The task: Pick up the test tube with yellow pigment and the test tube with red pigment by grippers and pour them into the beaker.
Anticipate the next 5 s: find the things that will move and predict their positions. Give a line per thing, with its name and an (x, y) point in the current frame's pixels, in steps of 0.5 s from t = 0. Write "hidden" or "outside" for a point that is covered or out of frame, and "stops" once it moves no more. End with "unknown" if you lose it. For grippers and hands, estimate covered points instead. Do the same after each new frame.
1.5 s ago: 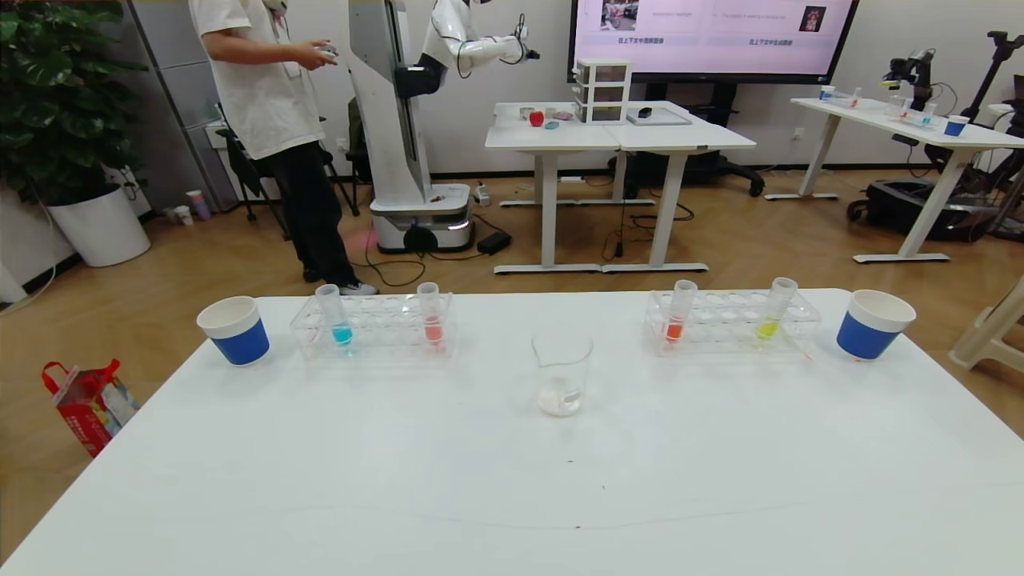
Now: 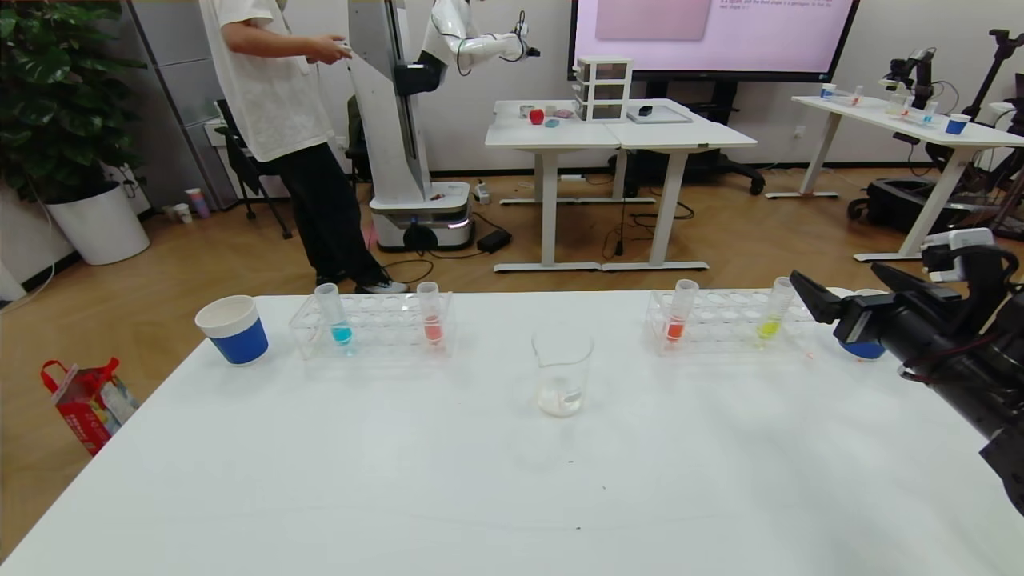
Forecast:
test tube with yellow pigment: (774, 312) (774, 312) (774, 312) (774, 312) (775, 312) (780, 300) (778, 270) (744, 253) (674, 244) (615, 238) (605, 247)
robot's right gripper: (849, 273) (811, 297) (787, 290) (774, 286) (772, 285) (777, 276) (789, 238) (736, 225) (632, 189) (598, 224) (587, 257)

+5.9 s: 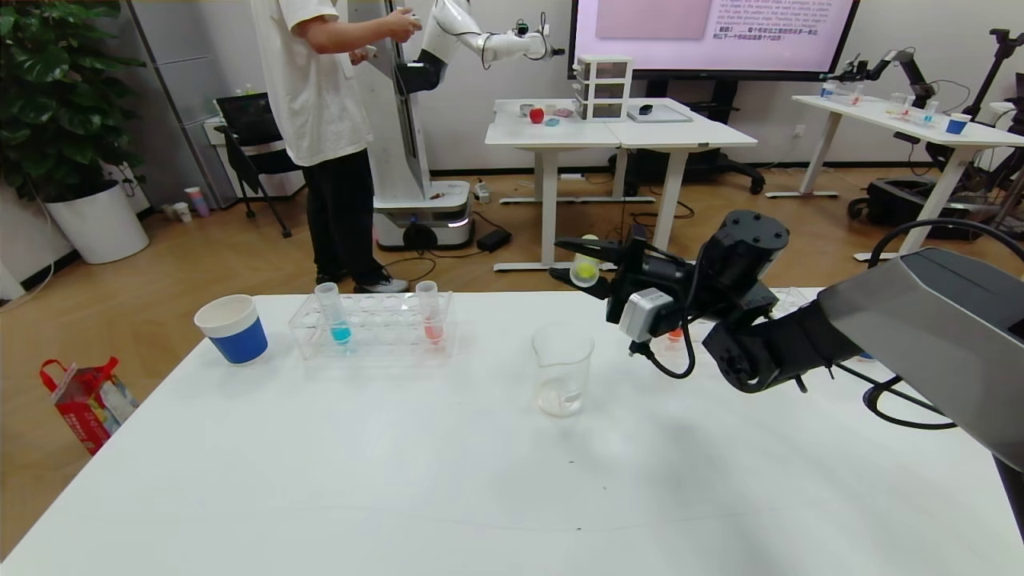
test tube with yellow pigment: (587, 261) (581, 261) (577, 259) (576, 253) (577, 251) (595, 236) (615, 218) (653, 237) (697, 244) (810, 242) (913, 245)
robot's right gripper: (566, 253) (560, 254) (556, 254) (556, 248) (559, 248) (560, 246) (591, 193) (641, 205) (684, 228) (797, 211) (930, 208)

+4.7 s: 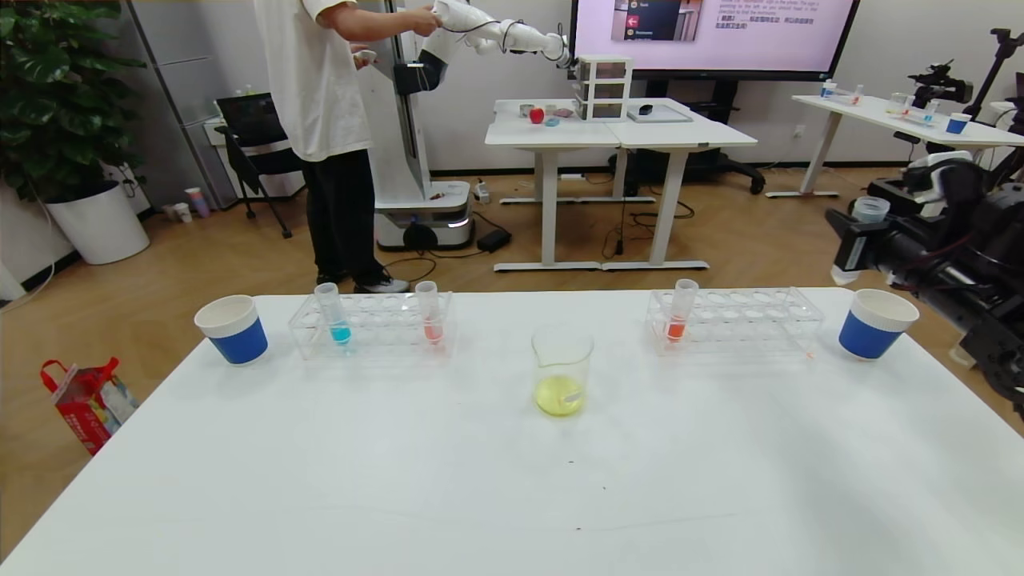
test tube with yellow pigment: (856, 242) (942, 246) (920, 268) (899, 288) (876, 307) (863, 316) stops
robot's right gripper: (852, 211) (944, 215) (918, 241) (897, 263) (889, 272) (874, 249) (826, 198) (966, 117) outside outside outside

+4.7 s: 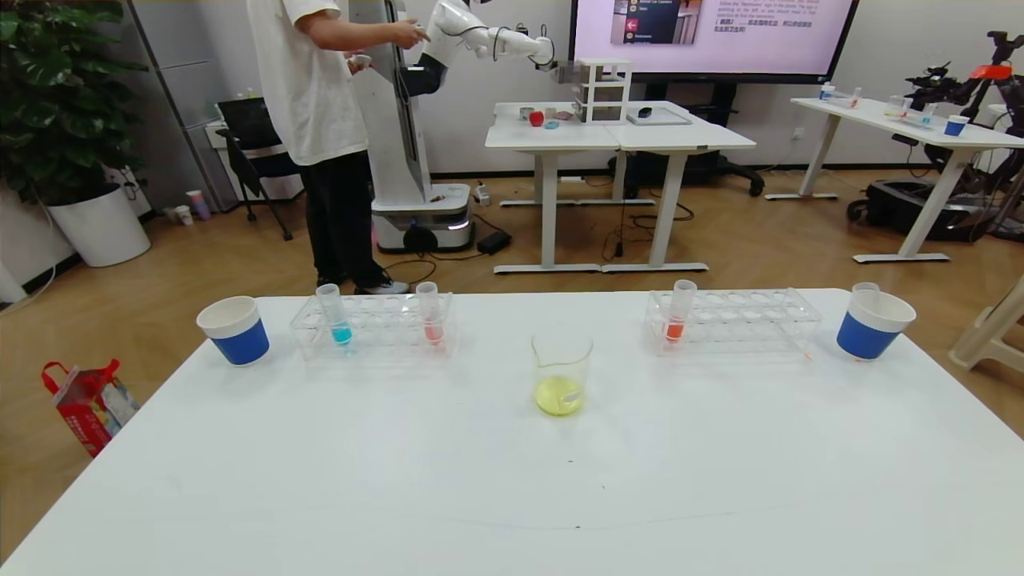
robot's left gripper: outside outside outside outside outside (181, 303) (336, 311) (413, 334) (421, 299) stops

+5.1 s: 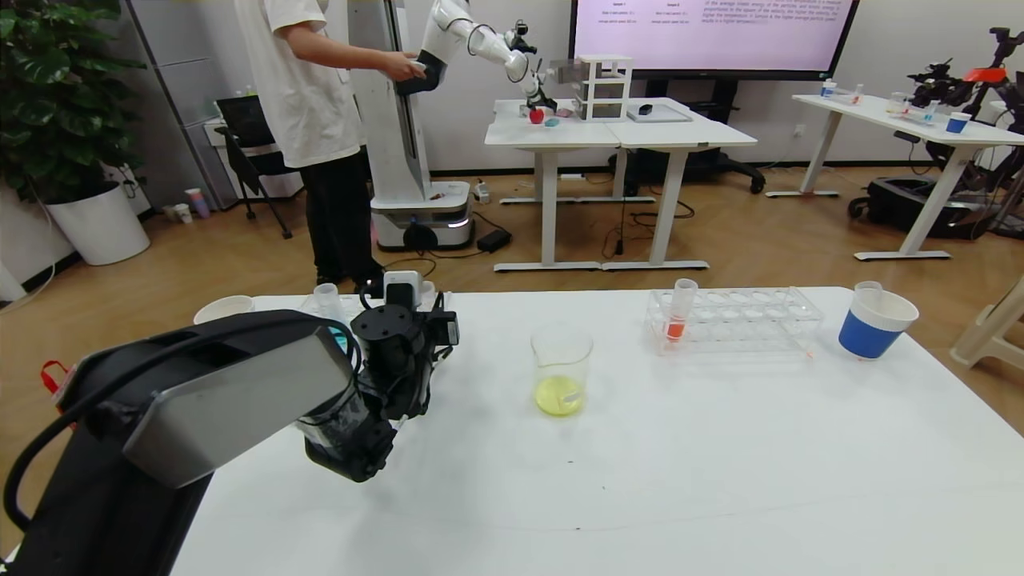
test tube with red pigment: (430, 315) (425, 302) (417, 277) (438, 265) (480, 273) (523, 282) (553, 288) (549, 290) (549, 288) (541, 281) (539, 278)
robot's left gripper: (427, 302) (422, 287) (414, 262) (443, 250) (517, 261) (562, 277) (572, 284) (563, 288) (564, 293) (557, 287) (555, 288)

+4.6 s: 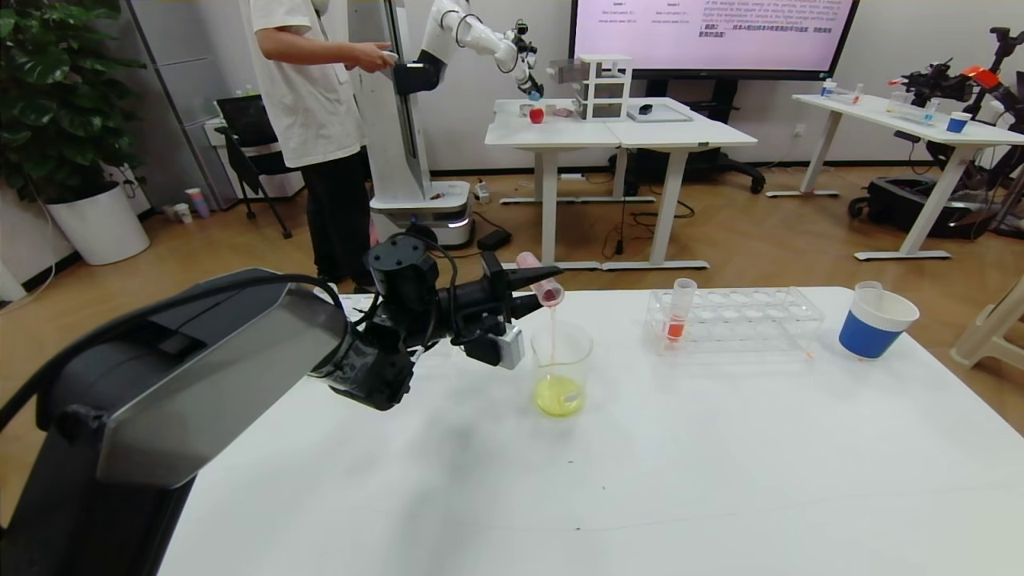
test tube with red pigment: (539, 280) (539, 277) (539, 274) (539, 272) hidden hidden hidden hidden (236, 233) (223, 255) (218, 280)
robot's left gripper: (556, 285) (555, 287) (558, 281) (555, 284) (533, 226) (479, 212) (441, 241) (332, 212) (201, 214) (206, 241) (225, 276)

